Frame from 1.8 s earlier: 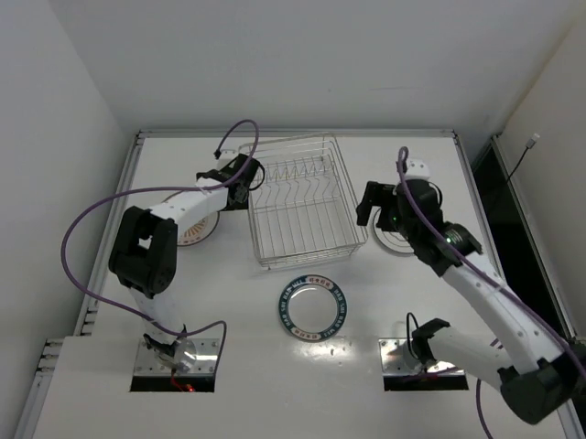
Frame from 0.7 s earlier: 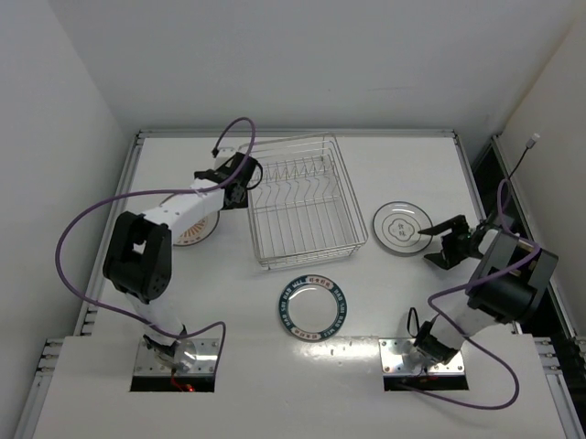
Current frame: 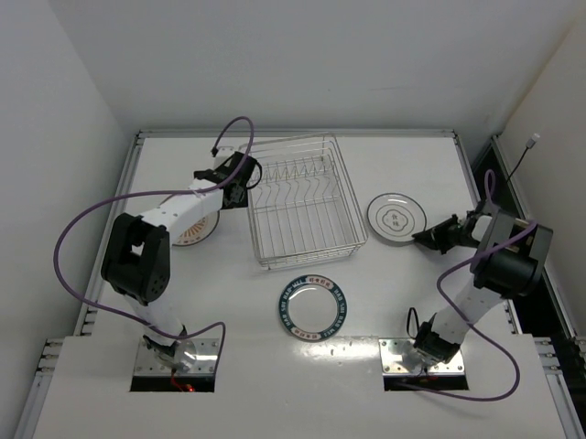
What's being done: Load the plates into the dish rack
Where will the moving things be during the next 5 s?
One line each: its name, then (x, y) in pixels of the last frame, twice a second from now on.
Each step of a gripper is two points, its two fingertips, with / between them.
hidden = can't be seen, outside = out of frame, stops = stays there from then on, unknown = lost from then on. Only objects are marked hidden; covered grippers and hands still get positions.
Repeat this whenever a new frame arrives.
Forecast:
white plate with thin dark rim: (396, 218) (414, 168) (374, 163) (341, 164) (333, 174) (331, 168) stops
plate with teal lettered rim: (312, 308) (312, 308) (312, 308) (312, 308) (312, 308) (312, 308) (312, 308) (312, 308) (313, 294) (321, 240) (328, 186)
robot's left gripper: (202, 203)/(228, 202) (214, 199)/(243, 193) (207, 206)/(236, 198) (198, 203)/(228, 193) (199, 202)/(229, 193) (200, 202)/(230, 194) stops
robot's right gripper: (415, 237)/(415, 237) (434, 190)/(434, 190) (382, 136)/(382, 136) (361, 157)/(361, 157) (344, 168)/(352, 167) (359, 203)/(387, 203) (340, 304)/(359, 313) (332, 301)/(347, 310) (335, 309)/(337, 310) (336, 298)/(336, 298) (370, 181)/(370, 181)

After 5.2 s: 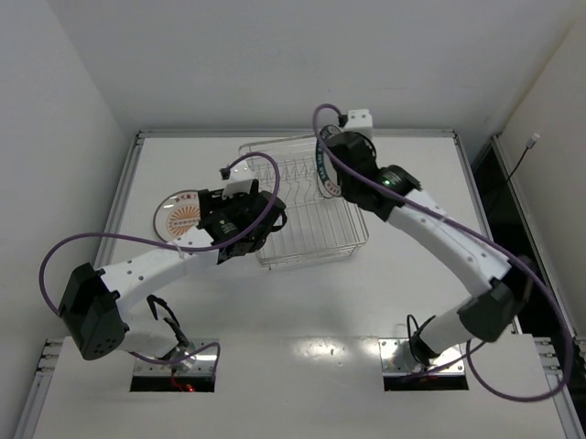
plate with teal lettered rim: (331, 161) (321, 161) (320, 169) (323, 169) stops
plate with orange sunburst pattern: (187, 218) (187, 218) (187, 218) (187, 218) (187, 218) (186, 218) (182, 218) (204, 196) (280, 157) (298, 152) (326, 145)
robot's left gripper: (203, 203)/(232, 197) (203, 203)/(232, 197) (202, 203)/(232, 197) (195, 203)/(226, 195) (195, 215)/(222, 213) (203, 218)/(221, 219) (206, 221)/(206, 221) (206, 170)/(206, 170) (284, 127)/(284, 127) (302, 142)/(302, 141) (322, 130)/(322, 130)
robot's right gripper: (353, 165)/(353, 165) (337, 157)/(337, 157) (325, 165)/(337, 161) (326, 226)/(346, 222) (327, 267)/(344, 264) (326, 269)/(342, 266) (325, 270)/(341, 267) (323, 269)/(339, 266) (324, 265)/(340, 263) (327, 263)/(343, 262) (330, 263)/(345, 262)

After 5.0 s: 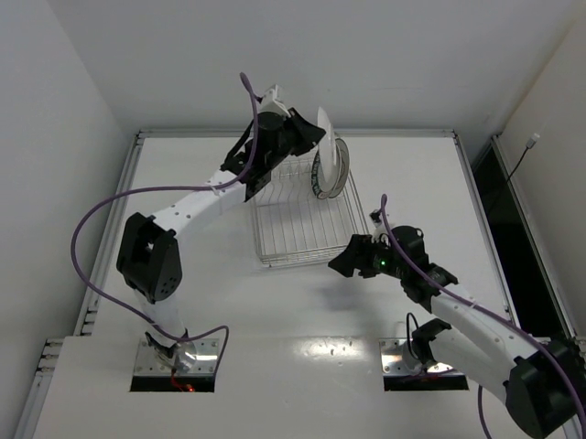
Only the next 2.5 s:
plate with orange sunburst pattern: (326, 145) (320, 151) (314, 159) (311, 169) stops
robot's left gripper: (321, 130)/(321, 130) (317, 136)/(317, 136) (314, 144)/(314, 144) (309, 161)/(321, 156) (306, 142)/(334, 131) (185, 197)/(221, 186)

